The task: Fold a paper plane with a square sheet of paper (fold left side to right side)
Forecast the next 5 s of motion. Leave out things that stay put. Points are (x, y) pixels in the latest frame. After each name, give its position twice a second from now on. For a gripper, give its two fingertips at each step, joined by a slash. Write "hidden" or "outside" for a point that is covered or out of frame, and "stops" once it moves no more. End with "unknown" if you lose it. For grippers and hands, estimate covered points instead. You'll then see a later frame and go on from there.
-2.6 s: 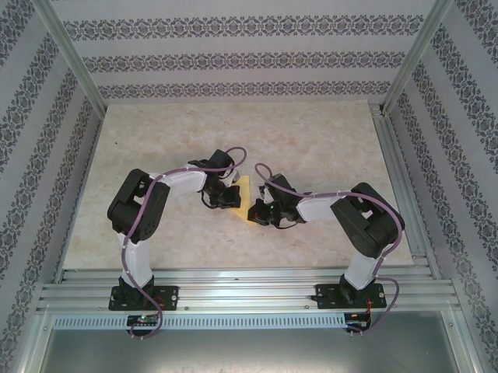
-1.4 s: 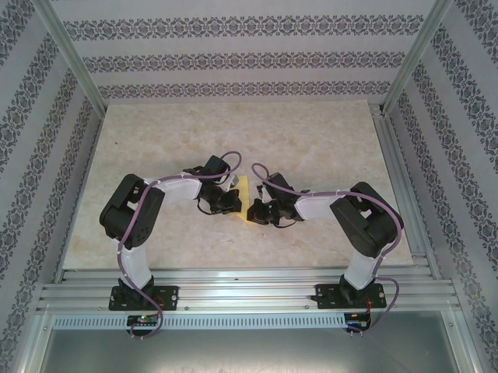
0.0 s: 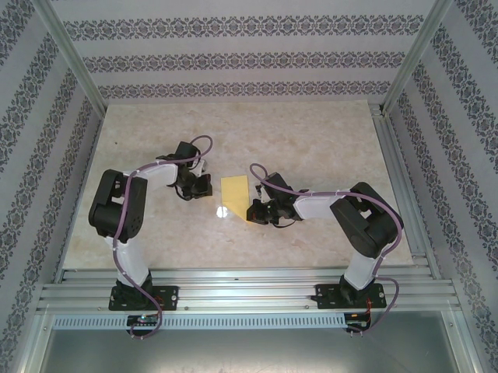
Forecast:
robot's left gripper: (210, 195)/(211, 195) (233, 200)/(233, 200) (235, 205)/(235, 205) stops
robot's right gripper: (248, 220)/(248, 220) (248, 220)/(248, 220) (252, 220)/(252, 220) (240, 218)/(240, 218) (234, 214)/(234, 214) (238, 217)/(238, 217) (254, 224)/(254, 224) (243, 212)/(243, 212) (244, 218)/(244, 218) (265, 226)/(265, 226) (248, 211)/(248, 211)

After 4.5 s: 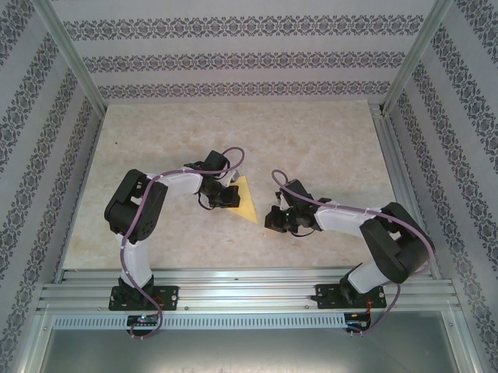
robot's left gripper: (237, 207)/(237, 207) (237, 206)/(237, 206) (227, 195)/(236, 193) (217, 201)/(228, 197) (222, 205)/(226, 204) (222, 208)/(227, 206) (224, 208)/(226, 207) (223, 206)/(226, 204) (225, 205)/(225, 205) (224, 199)/(224, 199) (225, 197)/(225, 197)
robot's right gripper: (265, 226)/(265, 226) (248, 211)/(248, 211) (248, 215)/(248, 215) (248, 216)/(248, 216) (248, 216)/(248, 216) (248, 215)/(248, 216) (248, 215)/(248, 215) (247, 215)/(248, 215) (247, 215)/(247, 215) (246, 202)/(253, 200) (236, 215)/(245, 209)

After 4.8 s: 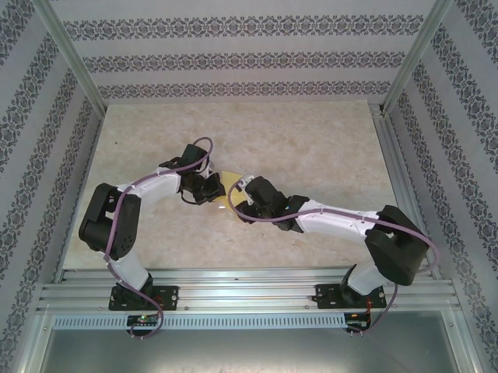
robot's left gripper: (224, 197)/(225, 197) (226, 198)/(226, 198) (227, 197)/(228, 197) (228, 196)/(229, 195) (221, 185)/(229, 180) (227, 196)/(227, 196) (230, 202)/(230, 202) stops
robot's right gripper: (239, 209)/(248, 203) (233, 214)/(241, 208) (237, 216)/(241, 212) (240, 212)/(240, 212) (243, 212)/(243, 212) (244, 211)/(244, 211) (243, 212)/(243, 211) (235, 204)/(240, 202) (233, 208)/(239, 204) (237, 208)/(243, 204) (241, 203)/(243, 202)

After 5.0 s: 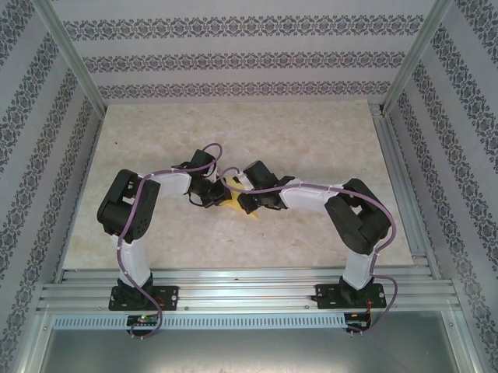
robot's left gripper: (231, 201)/(231, 201) (231, 201)/(231, 201) (231, 201)/(231, 201) (231, 201)/(231, 201) (231, 201)/(231, 201) (231, 201)/(231, 201) (231, 201)/(231, 201) (231, 201)/(231, 201) (233, 182)/(233, 182) (238, 185)/(238, 185) (243, 182)/(243, 181)
robot's right gripper: (241, 203)/(243, 202) (237, 199)/(239, 198) (233, 194)/(236, 193) (234, 194)/(234, 194) (243, 189)/(243, 189) (247, 191)/(247, 191) stops

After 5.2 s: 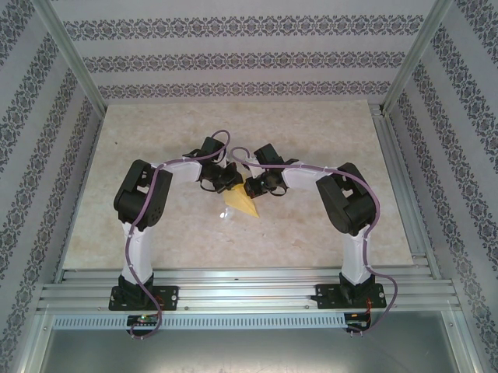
robot's right gripper: (246, 192)/(246, 192) (246, 192)/(246, 192) (251, 189)/(252, 188) (241, 199)/(241, 199) (242, 201)/(242, 201) (244, 205)/(244, 205) (250, 212)/(250, 212) (259, 217)/(259, 217) (267, 214)/(268, 214) (252, 206)/(254, 207) (256, 196)/(261, 197)

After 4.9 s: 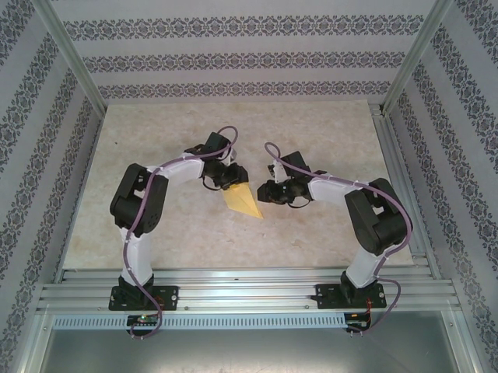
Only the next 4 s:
robot's left gripper: (239, 186)/(246, 183) (232, 190)/(233, 189) (232, 197)/(233, 197) stops
robot's right gripper: (257, 199)/(262, 200) (248, 190)/(255, 190) (239, 192)/(247, 191) (243, 193)/(244, 193) (243, 191)/(243, 191) (249, 191)/(249, 191) (249, 190)/(249, 190) stops

